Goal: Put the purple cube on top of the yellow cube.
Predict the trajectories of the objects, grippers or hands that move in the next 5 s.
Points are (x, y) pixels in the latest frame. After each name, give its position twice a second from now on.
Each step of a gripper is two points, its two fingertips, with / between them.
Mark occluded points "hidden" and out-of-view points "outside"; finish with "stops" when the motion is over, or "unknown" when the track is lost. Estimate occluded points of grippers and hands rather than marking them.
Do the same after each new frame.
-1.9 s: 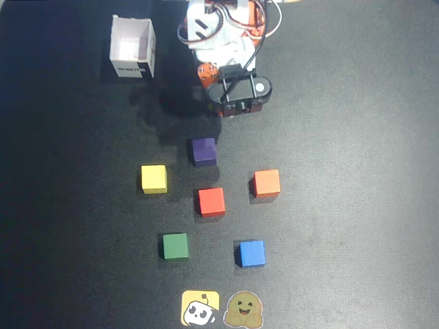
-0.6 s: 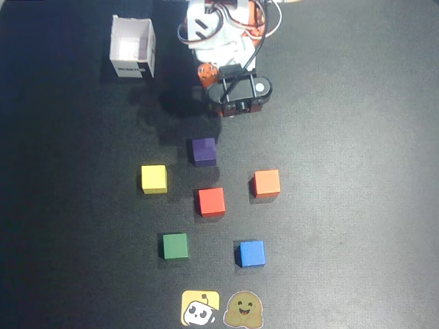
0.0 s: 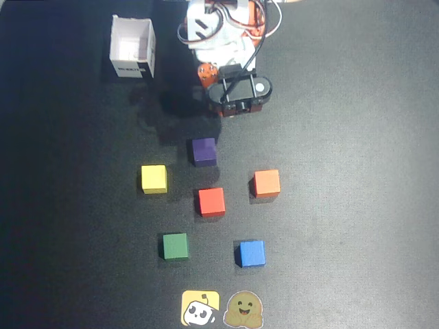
purple cube: (204, 152) (204, 152) (204, 152) (204, 152) (204, 152) (204, 152) (204, 152) (204, 152) (203, 151) (195, 146) (177, 138)
gripper: (223, 122)/(223, 122) (223, 122)/(223, 122) (223, 122)/(223, 122) (223, 122)/(223, 122) (223, 122)/(223, 122) (223, 124)/(221, 116) (222, 145)/(220, 127) (215, 161)/(213, 140) (215, 166)/(214, 153) (209, 161)/(209, 148) (181, 154)/(184, 142)

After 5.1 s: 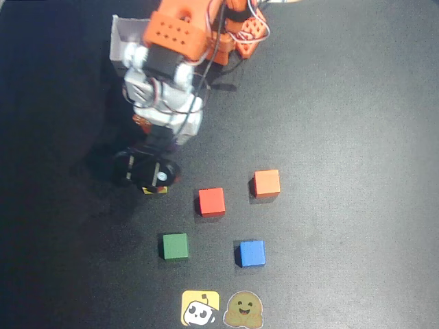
purple cube: (166, 136) (147, 143) (143, 162) (151, 169) (154, 172) (153, 174) (153, 175) (153, 175) (153, 175) hidden (153, 175)
gripper: (170, 152)/(175, 139) (149, 163)/(153, 150) (147, 182)/(150, 169) (156, 187)/(158, 174) (157, 190)/(160, 177) (156, 192)/(159, 179) (156, 192)/(160, 178) (156, 192)/(163, 167) (156, 190)/(164, 165) (162, 173)/(167, 158) (197, 130)/(197, 130)

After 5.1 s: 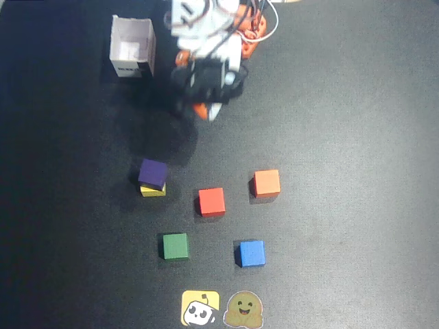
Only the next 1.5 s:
gripper: (201, 123)/(201, 123) (214, 131)/(214, 131) (216, 122)/(216, 122) (216, 122)/(216, 122)

